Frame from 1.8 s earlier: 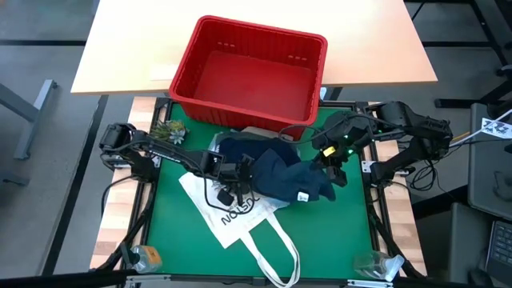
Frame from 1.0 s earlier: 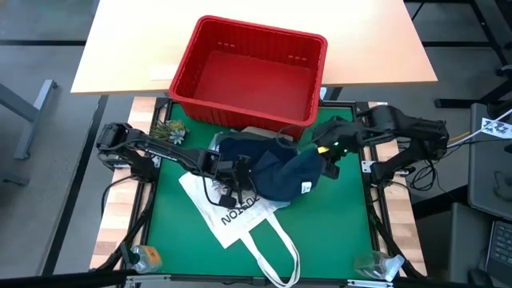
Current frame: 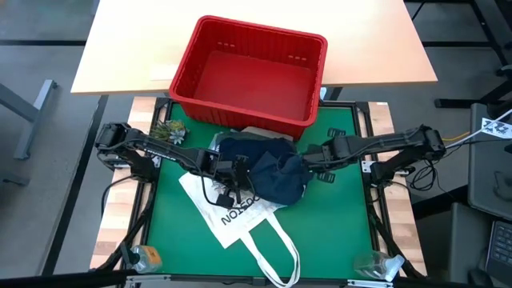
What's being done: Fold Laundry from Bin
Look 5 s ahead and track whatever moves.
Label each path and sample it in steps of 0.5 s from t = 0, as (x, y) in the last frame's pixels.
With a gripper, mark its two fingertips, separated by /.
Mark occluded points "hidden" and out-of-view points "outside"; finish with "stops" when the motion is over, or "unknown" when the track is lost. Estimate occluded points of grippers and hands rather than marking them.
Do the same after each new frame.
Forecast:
navy blue garment with white tag: (279, 178) (281, 178) (283, 178) (283, 178) (283, 178) (282, 177) (274, 179) (262, 196) (252, 237) (245, 233) (249, 213)
robot's left gripper: (247, 188)/(247, 189) (248, 188)/(247, 189) (248, 188)/(248, 189) (248, 188)/(248, 189) (248, 188)/(248, 189) (248, 188)/(248, 189) (250, 175)/(250, 176) (230, 191)/(230, 191) (202, 226)/(202, 226) (198, 221)/(198, 221) (207, 197)/(207, 197)
robot's right gripper: (326, 155)/(327, 151) (332, 170)/(335, 158) (307, 204)/(309, 193) (298, 210)/(301, 199) (293, 204)/(299, 194) (297, 200)/(297, 200) (294, 198)/(294, 197) (290, 206)/(290, 206) (289, 247)/(289, 246) (289, 234)/(288, 233) (290, 205)/(290, 204)

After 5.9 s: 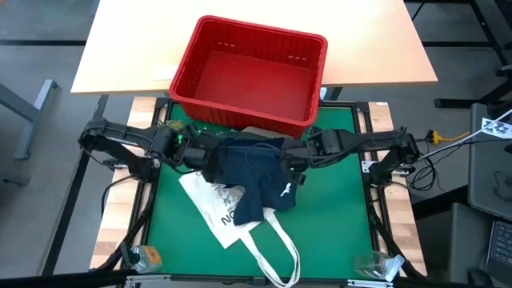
robot's left gripper: (215, 149)/(215, 149) (218, 145)/(218, 145) (220, 137)/(221, 138) (219, 134)/(220, 136) (218, 131)/(220, 136) (219, 134)/(222, 141) (223, 157)/(225, 165) (237, 192)/(239, 199) (252, 215)/(255, 222) (253, 214)/(256, 220) (256, 210)/(258, 214)
robot's right gripper: (297, 154)/(297, 153) (298, 151)/(298, 150) (293, 140)/(294, 140) (293, 140)/(293, 140) (293, 140)/(295, 137) (292, 145)/(296, 137) (301, 162)/(304, 153) (301, 179)/(303, 169) (296, 203)/(296, 192) stops

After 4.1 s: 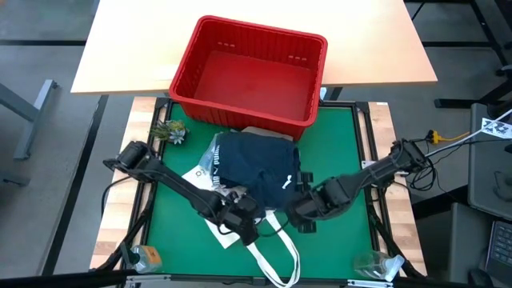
robot's left gripper: (252, 215)/(255, 222) (253, 212)/(257, 219) (257, 212)/(257, 213) (245, 209)/(245, 209) (218, 193)/(218, 193) (218, 184)/(219, 185) (219, 184)/(219, 185) (218, 184)/(219, 185) (214, 187)/(216, 192) (227, 205)/(229, 209) (231, 220)/(231, 226)
robot's right gripper: (294, 206)/(294, 195) (296, 207)/(296, 196) (296, 207)/(296, 196) (295, 210)/(294, 199) (293, 211)/(291, 201) (294, 215)/(290, 206) (294, 211)/(291, 202) (294, 204)/(291, 196) (290, 197)/(289, 190) (290, 197)/(290, 195) (290, 196)/(290, 195)

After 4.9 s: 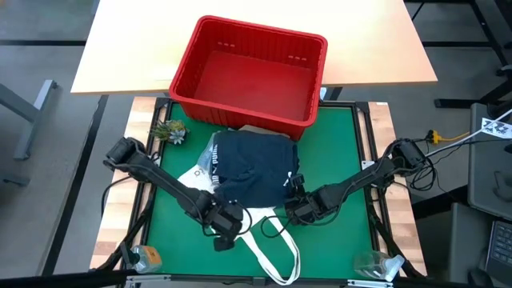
navy blue garment with white tag: (256, 170) (256, 170) (256, 170) (256, 170) (257, 174) (257, 178) (257, 174) (257, 164) (256, 159) stops
robot's left gripper: (230, 222)/(230, 226) (229, 208)/(231, 217) (229, 203)/(231, 210) (230, 201)/(231, 203) (227, 215)/(227, 215) (226, 234)/(226, 234) (218, 206)/(218, 206) (225, 173)/(225, 173) (222, 140)/(222, 140) (216, 134)/(217, 134) (217, 130)/(218, 136)
robot's right gripper: (290, 196)/(290, 195) (290, 198)/(290, 197) (290, 198)/(290, 197) (290, 198)/(290, 197) (292, 203)/(292, 202) (294, 213)/(294, 213) (294, 202)/(294, 201) (301, 167)/(301, 166) (298, 144)/(298, 143) (294, 140)/(294, 140) (295, 139)/(295, 136)

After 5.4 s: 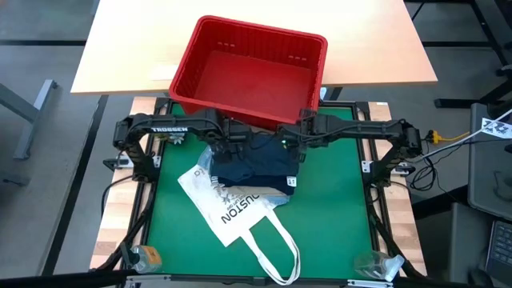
robot's left gripper: (216, 133)/(218, 140) (236, 159)/(238, 165) (238, 172)/(239, 176) (233, 182)/(234, 186) (241, 179)/(241, 183) (241, 179)/(241, 183) (237, 181)/(238, 185) (234, 158)/(235, 162) (228, 155)/(230, 158) (227, 153)/(228, 157) (206, 135)/(207, 139)
robot's right gripper: (296, 136)/(298, 128) (288, 156)/(289, 148) (291, 165)/(292, 158) (296, 163)/(297, 156) (290, 162)/(291, 155) (288, 174)/(289, 168) (291, 176)/(291, 170) (291, 152)/(292, 145) (293, 146)/(295, 140) (295, 149)/(297, 142) (298, 131)/(300, 124)

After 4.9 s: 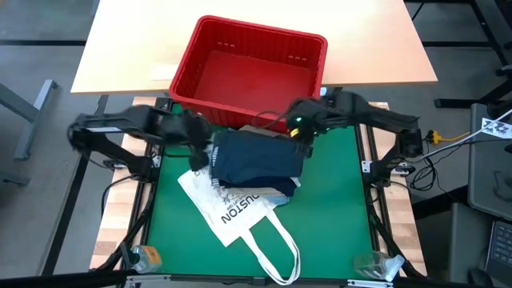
robot's left gripper: (213, 140)/(214, 144) (197, 130)/(198, 134) (195, 120)/(199, 128) (186, 119)/(191, 129) (179, 122)/(184, 131) (178, 129)/(183, 137) (192, 150)/(196, 156) (200, 150)/(205, 154) stops
robot's right gripper: (294, 136)/(296, 129) (299, 131)/(302, 124) (297, 139)/(300, 133) (297, 138)/(300, 133) (297, 132)/(301, 127) (306, 137)/(315, 126) (314, 154)/(321, 148) (308, 170)/(314, 165) (306, 173)/(313, 170) (301, 169)/(307, 169) (294, 169)/(301, 169)

